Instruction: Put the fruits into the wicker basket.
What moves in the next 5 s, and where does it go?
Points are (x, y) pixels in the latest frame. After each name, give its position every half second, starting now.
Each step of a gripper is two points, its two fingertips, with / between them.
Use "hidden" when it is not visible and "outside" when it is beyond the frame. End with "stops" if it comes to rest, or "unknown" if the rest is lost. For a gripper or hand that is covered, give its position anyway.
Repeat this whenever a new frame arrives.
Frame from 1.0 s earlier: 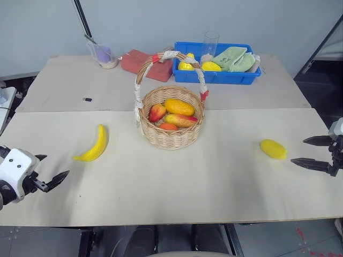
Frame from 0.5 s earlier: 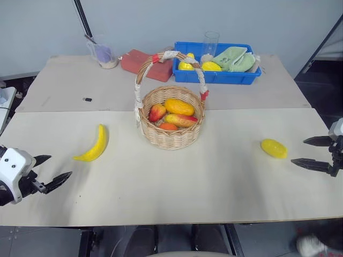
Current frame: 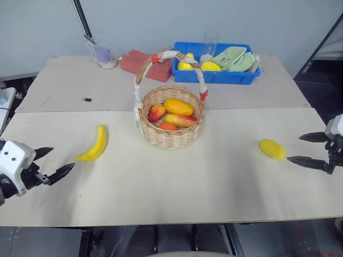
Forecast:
yellow banana: (97, 147) (97, 147) (99, 145) (120, 140) (165, 112) (175, 115) (174, 113) (174, 113) (171, 114) (174, 116) (176, 112)
yellow oval fruit: (273, 149) (273, 149) (273, 149) (273, 149) (273, 149) (273, 149) (274, 149) (276, 149) (224, 124) (179, 108) (153, 119)
left gripper: (54, 148)/(76, 163) (80, 140)/(99, 151) (100, 143)/(110, 148) (117, 142)/(128, 149) (161, 109)/(171, 124) (176, 109)/(182, 135) (181, 127)/(180, 162) (182, 133)/(180, 169) (147, 124)/(153, 156) (136, 117)/(146, 146) (140, 110)/(152, 140)
right gripper: (299, 138)/(287, 158) (254, 108)/(249, 139) (228, 99)/(225, 132) (231, 104)/(225, 137) (244, 102)/(235, 132) (262, 114)/(249, 139) (283, 139)/(268, 155) (280, 143)/(268, 155) (227, 118)/(214, 134) (184, 96)/(170, 113) (201, 100)/(187, 121)

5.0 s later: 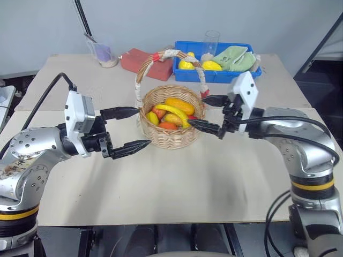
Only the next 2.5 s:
yellow banana: (176, 112) (175, 112) (174, 108) (213, 101) (226, 101) (223, 101)
yellow oval fruit: (153, 119) (152, 119) (151, 113) (196, 102) (208, 101) (205, 101)
wicker basket: (171, 114) (171, 114) (171, 108) (217, 100) (230, 100) (227, 101)
left gripper: (140, 110)/(152, 140) (144, 109)/(155, 139) (145, 108)/(155, 138) (149, 103)/(160, 133) (140, 110)/(152, 137) (93, 142)/(111, 159)
right gripper: (201, 100)/(187, 121) (209, 85)/(191, 96) (204, 88)/(195, 90) (253, 86)/(243, 87) (269, 97)/(254, 102) (274, 126)/(261, 141)

